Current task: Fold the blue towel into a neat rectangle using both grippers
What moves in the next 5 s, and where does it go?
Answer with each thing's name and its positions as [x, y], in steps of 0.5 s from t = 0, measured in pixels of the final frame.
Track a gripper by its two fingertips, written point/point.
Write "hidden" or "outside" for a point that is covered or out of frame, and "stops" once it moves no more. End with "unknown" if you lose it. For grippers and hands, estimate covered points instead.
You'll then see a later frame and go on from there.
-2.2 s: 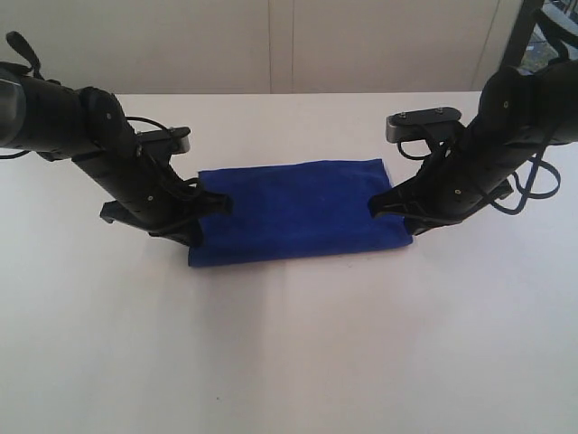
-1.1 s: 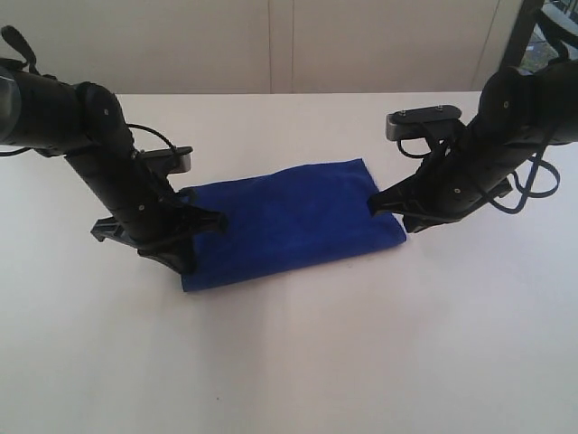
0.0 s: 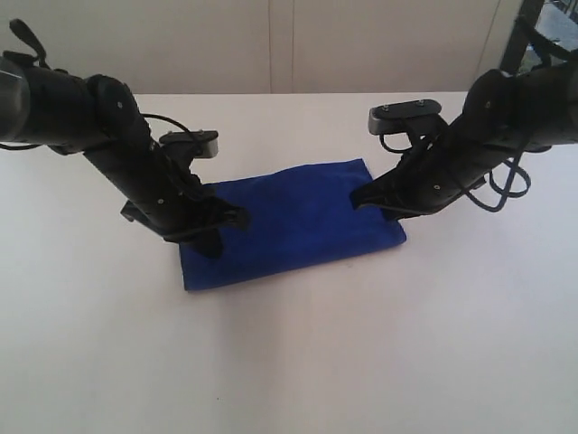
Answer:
robot's left gripper: [216, 249]/[219, 249] [216, 270]/[219, 270] [220, 202]/[223, 202] [210, 218]/[212, 218] [207, 184]/[210, 184] [213, 241]/[216, 241] [193, 282]/[196, 282] [192, 266]/[195, 267] [155, 218]/[158, 218] [168, 224]/[171, 223] [176, 211]/[179, 210]
robot's right gripper: [386, 215]/[386, 215] [393, 234]/[393, 234] [395, 202]/[395, 202] [384, 239]/[384, 239] [386, 214]/[386, 214] [385, 222]/[385, 222] [385, 234]/[385, 234] [387, 212]/[387, 212] [404, 201]/[404, 201] [402, 213]/[402, 213] [405, 242]/[406, 242]

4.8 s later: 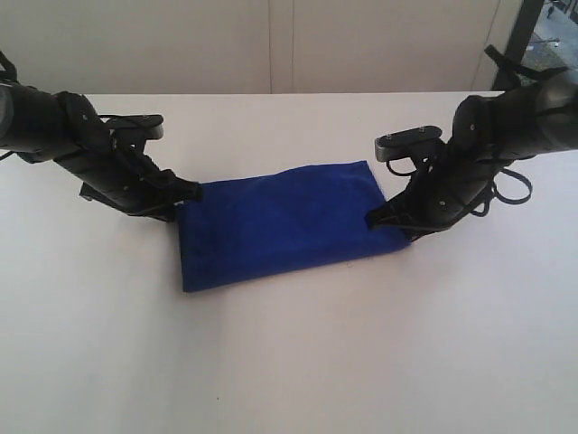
blue towel: [291, 226] [288, 226] [281, 224] stops
robot's left gripper: [173, 216]/[176, 216] [178, 205]/[181, 204] [187, 187]/[189, 187] [190, 183]/[193, 183] [153, 191]/[155, 191] [89, 198]/[92, 197] [27, 196]/[31, 196] outside outside stops
robot's right gripper: [404, 236]/[405, 236] [403, 247]/[404, 247] [397, 256]/[397, 256] [389, 261]/[389, 261] [414, 252]/[414, 252] [455, 239]/[455, 239] [513, 202]/[514, 202] outside outside outside outside

